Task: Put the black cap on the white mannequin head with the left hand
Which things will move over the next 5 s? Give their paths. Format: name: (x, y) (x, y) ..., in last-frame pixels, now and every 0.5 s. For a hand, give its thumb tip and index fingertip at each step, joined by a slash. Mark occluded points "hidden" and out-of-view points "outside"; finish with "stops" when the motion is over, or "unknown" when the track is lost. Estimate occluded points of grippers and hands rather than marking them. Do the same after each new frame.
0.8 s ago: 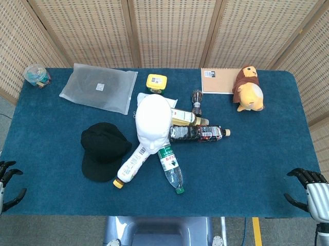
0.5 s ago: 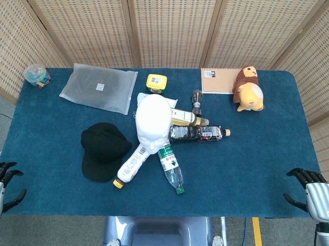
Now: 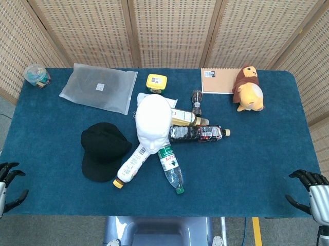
black cap: (104, 151) (104, 151) (104, 151) (104, 151) (104, 151) (104, 151) (104, 150) (108, 139) (112, 125) (114, 119) (114, 116)
left robot hand: (28, 190)/(26, 175) (47, 184)/(43, 178) (75, 183)/(71, 179) (89, 183)/(86, 177) (94, 183)/(91, 176) (97, 183)/(94, 176) (99, 181)/(96, 174) (103, 169)/(100, 162) (107, 153)/(105, 144) (109, 144)/(106, 132) (108, 139)/(105, 127)
right robot hand: (286, 195)/(289, 176) (289, 197)/(293, 178) (291, 197)/(296, 178) (295, 198)/(300, 179) (298, 198)/(303, 179) (301, 198)/(306, 179) (302, 199)/(309, 180) (303, 198)/(310, 179) (305, 198)/(311, 179) stops

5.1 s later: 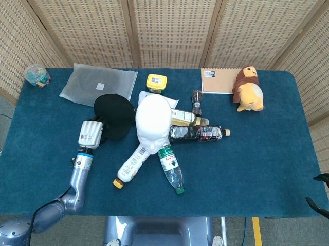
black cap: (114, 116) (112, 111) (110, 95) (123, 80) (154, 77) (165, 92) (157, 104) (154, 116) (151, 122) stops
left robot hand: (107, 138)/(104, 126) (102, 130)/(100, 118) (94, 113)/(93, 103) (102, 96)/(101, 87) (130, 91)/(131, 81) (140, 105)/(141, 94) (131, 122)/(135, 111) (130, 137)/(135, 127) (126, 146)/(132, 136) (124, 146)/(131, 133) (115, 151)/(122, 130)

